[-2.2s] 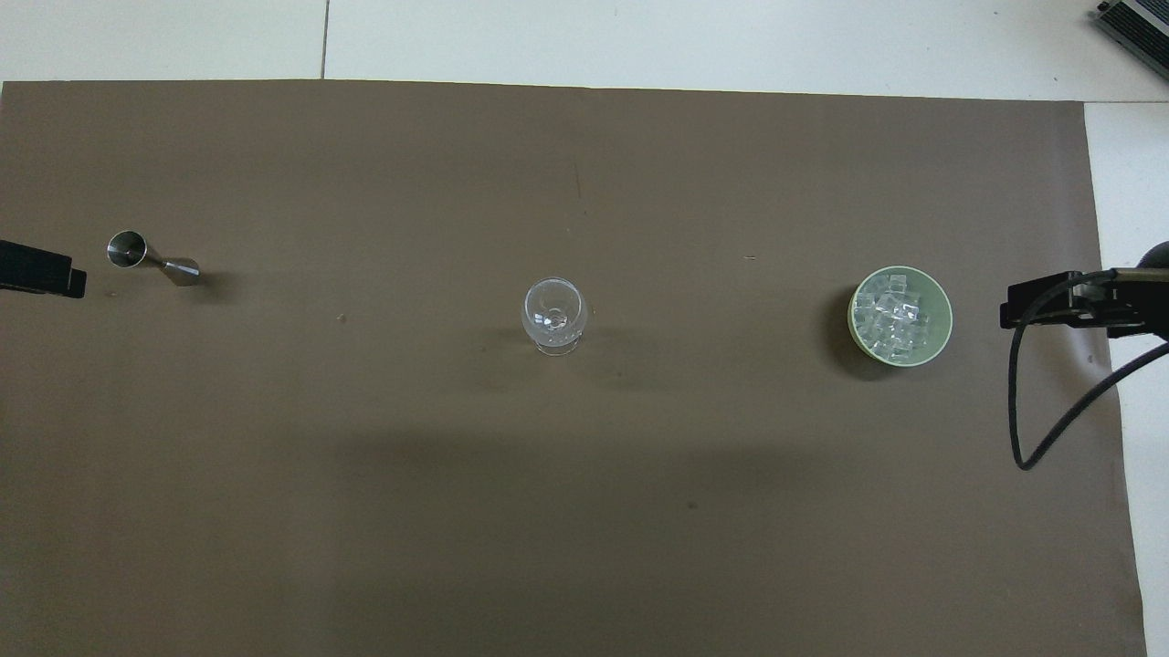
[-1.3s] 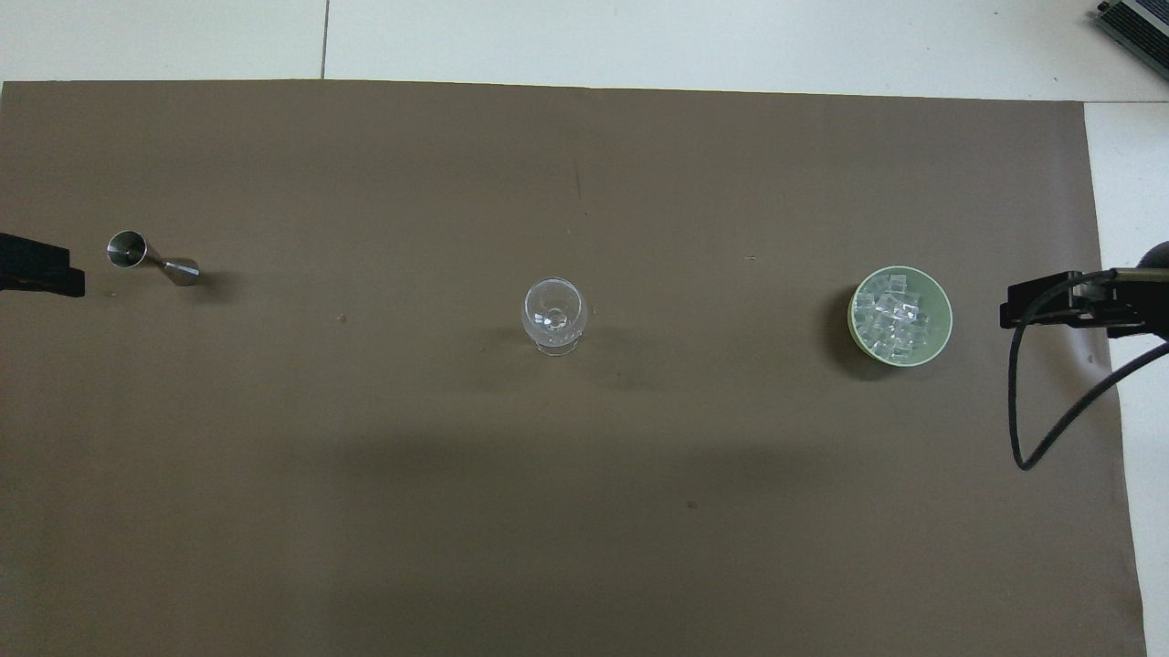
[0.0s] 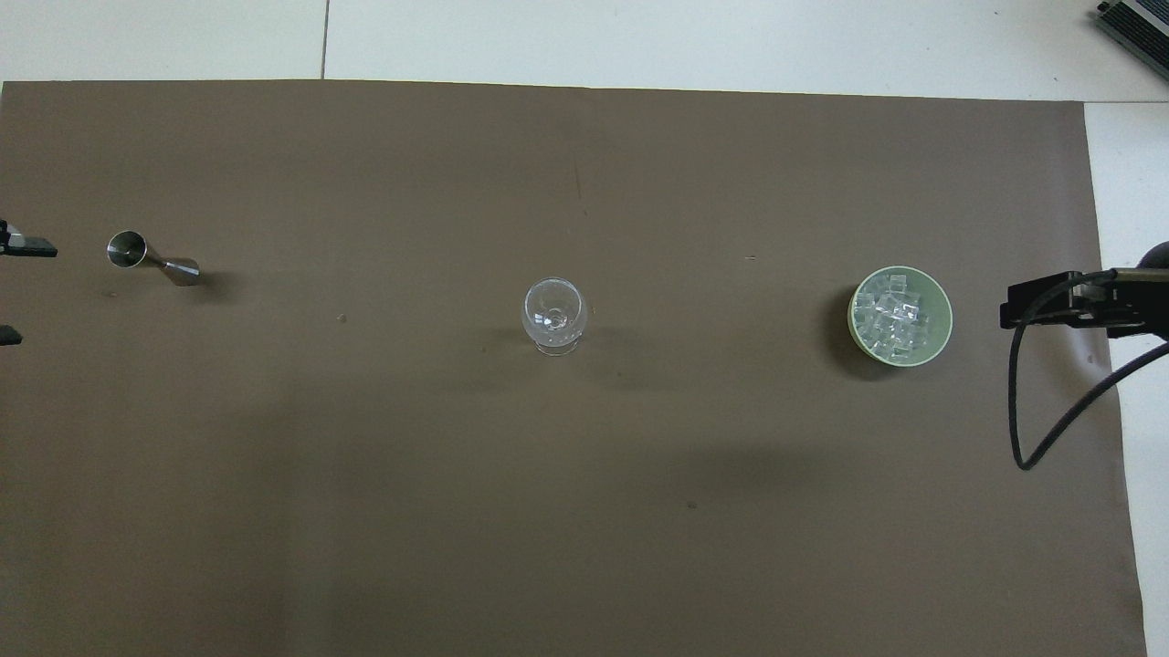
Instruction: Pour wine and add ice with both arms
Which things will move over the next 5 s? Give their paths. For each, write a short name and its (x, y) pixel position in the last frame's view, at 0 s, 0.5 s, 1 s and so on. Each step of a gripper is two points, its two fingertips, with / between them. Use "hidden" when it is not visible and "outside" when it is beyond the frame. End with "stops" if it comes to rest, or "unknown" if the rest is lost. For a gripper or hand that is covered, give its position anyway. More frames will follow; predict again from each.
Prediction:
robot's left gripper: (45, 249)/(14, 330) (22, 238)/(25, 325) outside/(16, 325) outside/(39, 336) (9, 272)/(60, 331) (21, 263)/(74, 315) (36, 260)/(88, 307) (69, 261)/(118, 304) (79, 259)/(129, 302) (96, 257)/(145, 298) (110, 246)/(161, 286)

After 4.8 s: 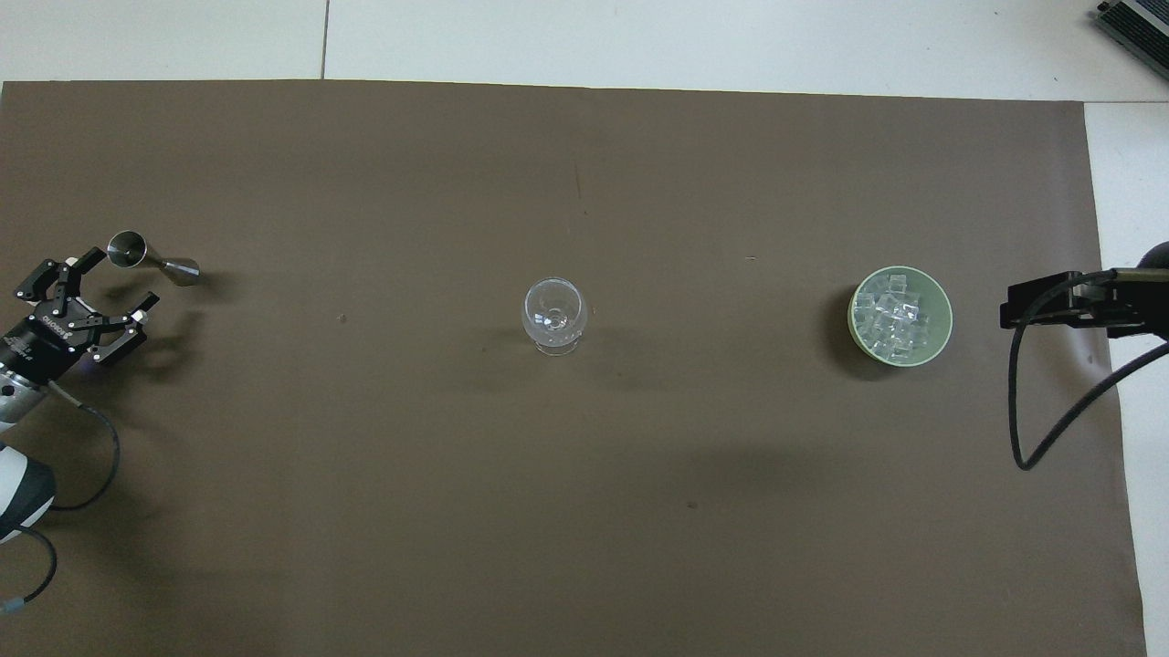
robot's left gripper: (101, 251)/(152, 292) (115, 243)/(165, 283) (121, 246)/(172, 285) (127, 245)/(174, 282) (132, 243)/(173, 274) (137, 241)/(174, 269) stops

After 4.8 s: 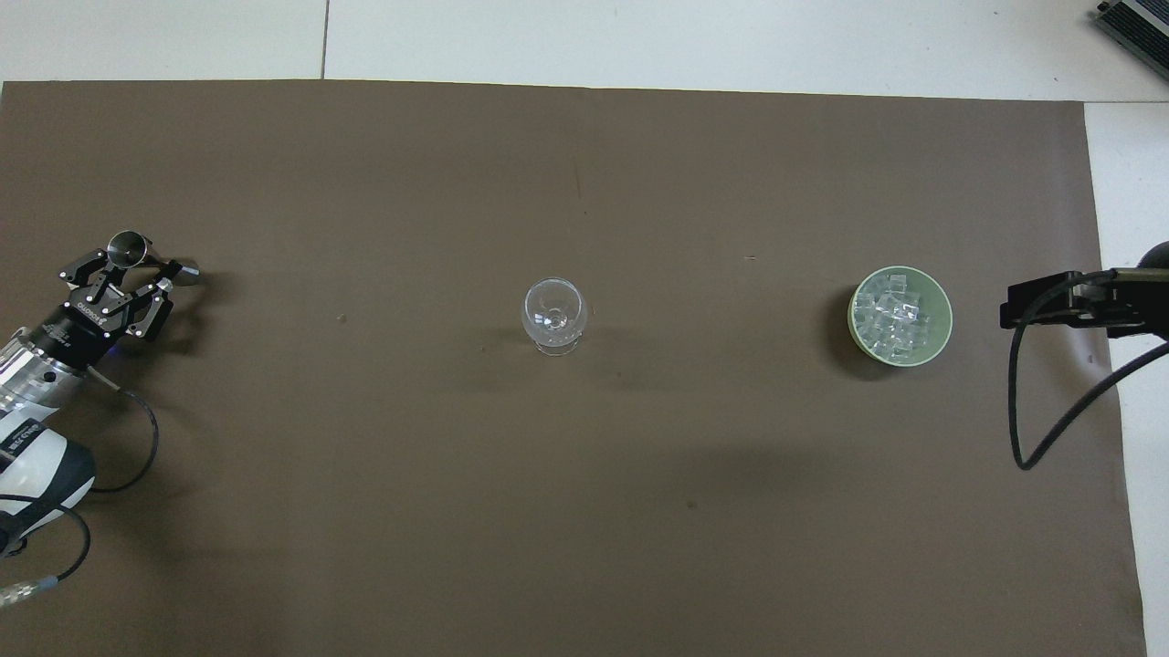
steel jigger: (153, 259) (153, 259) (152, 258) (151, 257) (149, 256) (149, 256) (150, 256) (149, 254) (137, 243) (156, 228) (209, 217)
robot's left gripper: (147, 239)/(176, 261) (147, 240)/(174, 260) (148, 241)/(172, 259) (150, 242)/(171, 258) (153, 243)/(169, 256) (154, 244)/(168, 254) (155, 245)/(167, 254) (155, 244)/(167, 253) (144, 231)/(157, 241) (160, 215)/(173, 226) (214, 204)/(227, 215)

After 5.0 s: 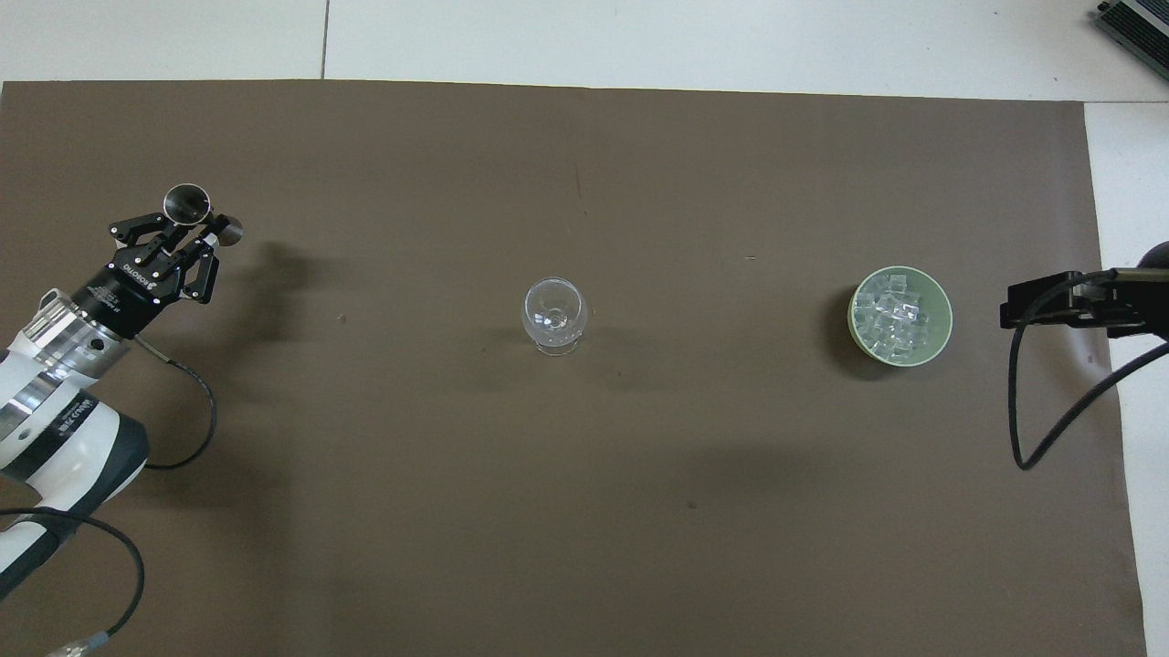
steel jigger: (205, 217) (277, 212) (345, 218) (402, 229) (441, 234) (466, 248) (478, 257) (485, 263) (492, 265) stops
robot's left gripper: (210, 205)/(223, 215) (277, 198)/(291, 208) (348, 205)/(362, 217) (404, 221)/(417, 234) (438, 220)/(450, 233) (467, 234)/(479, 248) (478, 243)/(489, 257) (483, 246)/(493, 261) (490, 249)/(500, 264) stops

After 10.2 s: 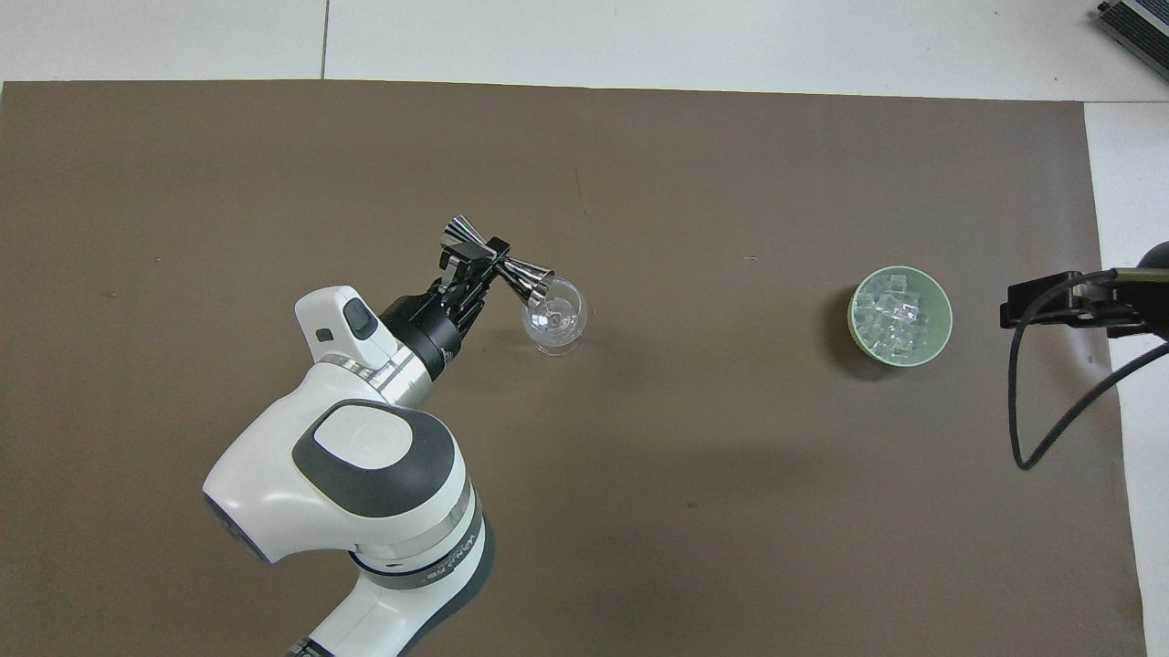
steel jigger: (499, 259) (505, 259) (504, 258) (502, 257) (497, 255) (483, 249) (372, 217) (243, 227) (159, 241) (127, 258) (128, 274)
robot's left gripper: (500, 240)/(498, 253) (505, 240)/(502, 253) (508, 239)/(503, 250) (506, 239)/(500, 250) (513, 241)/(506, 252) (485, 228)/(482, 240) (371, 192)/(375, 206) (231, 208)/(245, 222) (155, 224)/(173, 236) (120, 246)/(139, 255) (134, 266)/(150, 274)
robot's right gripper: (1110, 324)/(1009, 315) (1110, 324)/(1009, 315) (1110, 324)/(1009, 315) (1110, 324)/(1009, 315) (1110, 324)/(1010, 316) (1102, 324)/(1004, 321) (1062, 292)/(971, 294) (998, 270)/(923, 292) (949, 278)/(884, 303) (936, 289)/(879, 313) (924, 307)/(886, 323)

